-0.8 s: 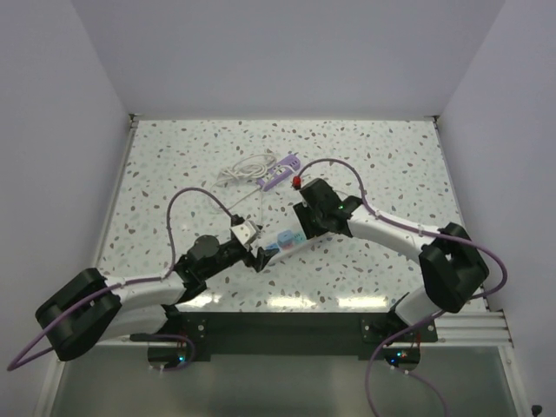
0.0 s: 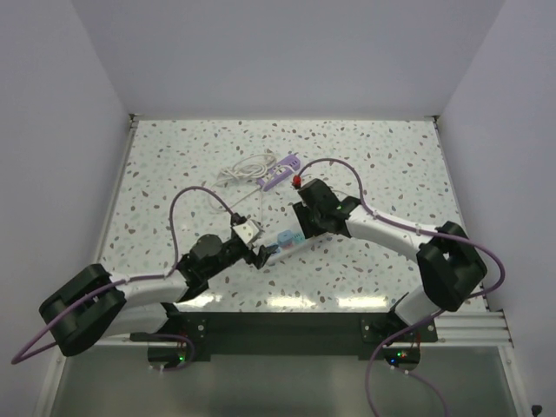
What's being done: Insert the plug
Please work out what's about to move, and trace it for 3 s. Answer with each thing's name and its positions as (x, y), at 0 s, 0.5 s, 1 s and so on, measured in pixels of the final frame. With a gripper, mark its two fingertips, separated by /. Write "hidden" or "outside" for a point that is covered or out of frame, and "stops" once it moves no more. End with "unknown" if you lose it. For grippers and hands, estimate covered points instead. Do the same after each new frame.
robot's left gripper: (260, 224)/(277, 244) (260, 221)/(277, 242) (259, 221)/(277, 242) (257, 220)/(276, 241) (242, 208)/(268, 225) (214, 197)/(245, 201) (199, 195)/(232, 195)
robot's right gripper: (306, 231)/(318, 225) (303, 229)/(315, 224) (302, 227)/(313, 222) (294, 233)/(316, 222) (297, 219)/(322, 207) (311, 206)/(342, 197) (342, 192)/(376, 191)

